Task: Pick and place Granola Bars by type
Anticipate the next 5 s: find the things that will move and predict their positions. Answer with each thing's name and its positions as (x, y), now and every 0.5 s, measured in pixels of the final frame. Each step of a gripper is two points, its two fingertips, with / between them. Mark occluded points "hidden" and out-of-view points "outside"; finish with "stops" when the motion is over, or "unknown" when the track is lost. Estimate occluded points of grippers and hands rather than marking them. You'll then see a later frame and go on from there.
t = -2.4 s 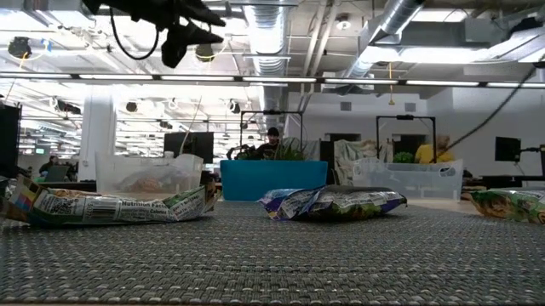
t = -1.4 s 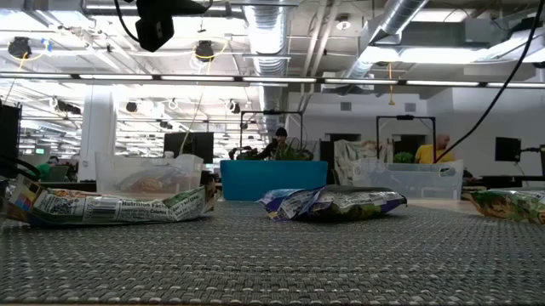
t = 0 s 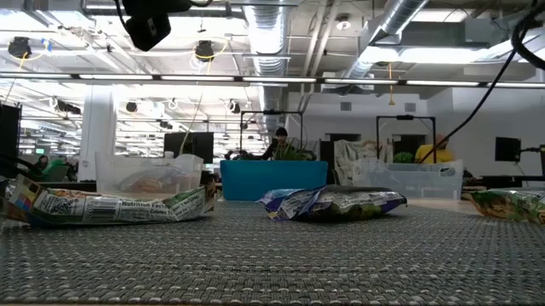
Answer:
green granola bar: (109, 205) (109, 205) (109, 205) (109, 205) (109, 205) (109, 205) (109, 205) (108, 205) (104, 205) (100, 205) (97, 205)
green granola bar: (518, 207) (518, 207) (518, 207) (518, 207) (518, 207) (518, 207) (518, 207) (510, 201) (472, 170) (434, 140) (409, 135)
tan and white granola bar: hidden hidden hidden (425, 113) (421, 190) stops
purple granola bar: (349, 203) (349, 203) (349, 203) (349, 203) (349, 203) (349, 203) (349, 203) (348, 203) (343, 203) (338, 202) (336, 202)
purple granola bar: (310, 204) (310, 204) (310, 204) (310, 204) (310, 204) (310, 204) (310, 204) (309, 204) (305, 204) (301, 203) (298, 203)
gray woven placemat: (278, 248) (278, 248) (278, 248) (278, 248) (278, 248) (278, 248) (278, 248) (277, 248) (273, 247) (268, 247) (266, 247)
robot's left gripper: (189, 6)/outside (198, 0)/outside (208, 25)/(212, 18) (202, 43)/(206, 37) (201, 45)/(205, 39) (205, 35)/(207, 25) (201, 27)/(202, 16) (198, 27)/(198, 16) (198, 27)/(198, 16) (206, 27)/(207, 17) (207, 36)/(211, 29)
robot's right gripper: outside outside (455, 113)/(457, 113) (417, 116)/(420, 117) (409, 117)/(423, 120) (427, 124)/(445, 128) (476, 152)/(501, 157) (518, 197)/outside (538, 220)/outside (429, 135)/(432, 137) (403, 125)/(405, 125)

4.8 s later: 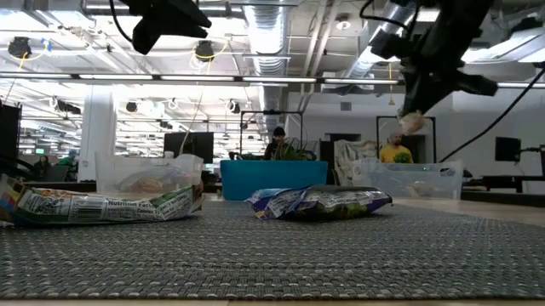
green granola bar: (97, 205) (97, 205) (97, 205) (97, 205) (97, 205) (97, 205) (97, 205) (98, 202) (97, 203) (162, 138) (247, 47)
green granola bar: (411, 122) (405, 153) (400, 183) (399, 190) stops
robot's left gripper: (208, 35)/(211, 27) (207, 37)/(211, 30) (206, 39)/(209, 32) (198, 34)/(200, 23) (162, 105)/(167, 94) (146, 152)/(151, 144) (131, 183)/(140, 171) (117, 191)/(125, 180) (94, 224)/(98, 221) (168, 169)/(170, 167) (259, 43)/(262, 40)
robot's right gripper: (406, 122)/(409, 123) (408, 131)/(411, 132) (406, 132)/(418, 134) (367, 106)/(377, 114) (363, 62)/(365, 72) (371, 56)/(371, 66) (376, 59)/(376, 69) (377, 60)/(376, 69) (376, 59)/(376, 69) (362, 47)/(365, 60) (319, 9)/(322, 25)

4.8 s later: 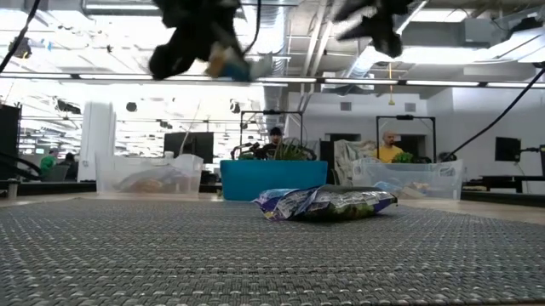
green granola bar: (237, 65) (267, 9) hidden hidden (315, 41) (363, 92) (400, 149) (414, 183) stops
robot's left gripper: (243, 77)/(246, 74) (281, 9)/(283, 5) outside outside (279, 26)/(283, 14) (246, 65)/(255, 46) (182, 87)/(190, 69) (99, 86)/(108, 70) outside outside outside
robot's right gripper: (334, 27)/(339, 42) outside/(313, 2) outside outside (294, 15)/(294, 17) (365, 111)/(366, 112) (393, 122)/(396, 122) (389, 121)/(399, 120) (373, 115)/(384, 115) stops

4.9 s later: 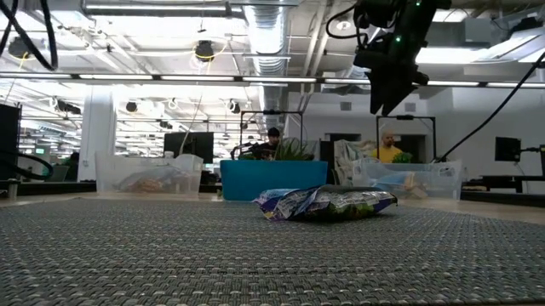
tan and white granola bar: hidden hidden hidden (70, 27) hidden hidden hidden (312, 14) (368, 105) (404, 151) (410, 184)
robot's left gripper: outside outside outside (95, 2)/(95, 2) outside outside outside (291, 14)/(294, 5) (275, 43)/(281, 22) (272, 36)/(277, 16) (190, 58)/(192, 34)
robot's right gripper: (373, 115)/(383, 116) (371, 114)/(381, 116) (369, 113)/(378, 115) (330, 60)/(335, 77) outside/(298, 4) outside outside (303, 16)/(303, 22) (375, 116)/(377, 116) (406, 129)/(411, 128) (393, 127)/(406, 125)

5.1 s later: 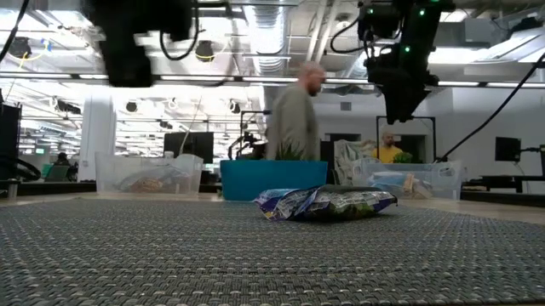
robot's left gripper: (122, 78)/(116, 55) (22, 123)/outside outside outside (185, 98)/(185, 98) (265, 91)/(265, 91) (265, 128)/(269, 124) (282, 62)/(287, 49) outside outside (215, 15)/outside
robot's right gripper: (391, 125)/(403, 123) (382, 119)/(391, 118) (381, 119)/(391, 119) (381, 118)/(391, 119) (356, 104)/(367, 113) (347, 98)/(357, 109) (347, 97)/(356, 108) (373, 88)/(368, 99) (413, 129)/(385, 134) (409, 185)/(377, 184) (381, 187)/(366, 187)

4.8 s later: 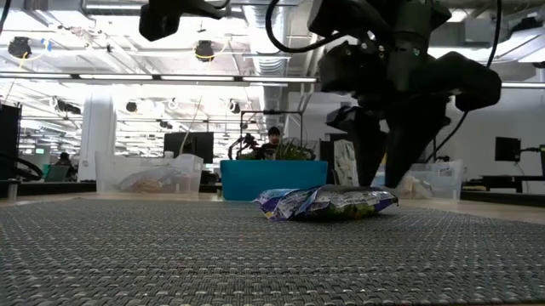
purple granola bar: (341, 203) (347, 205) (347, 204) (329, 184) (308, 160) (288, 139) hidden hidden hidden hidden hidden
purple granola bar: (305, 203) (314, 203) (315, 202) (316, 202) (318, 202) (319, 202) (319, 202) (319, 202) (317, 201) (296, 162) (259, 84)
robot's left gripper: (222, 17)/outside (210, 17)/outside (209, 19)/outside (210, 19)/outside (217, 42)/(226, 29) (202, 67)/(212, 59) (210, 54)/(216, 41) (204, 26)/(206, 6) (201, 28)/(203, 8) (200, 29)/(203, 9) (218, 23)/(222, 5)
robot's right gripper: (391, 188)/(367, 188) (380, 209)/(370, 208) (374, 210)/(370, 209) (369, 156)/(369, 156) (298, 85)/(298, 85) (303, 135)/(304, 136) (311, 106)/(308, 109) (347, 140)/(323, 141) (356, 199)/(330, 195) (341, 197)/(337, 197) (276, 94)/(276, 95)

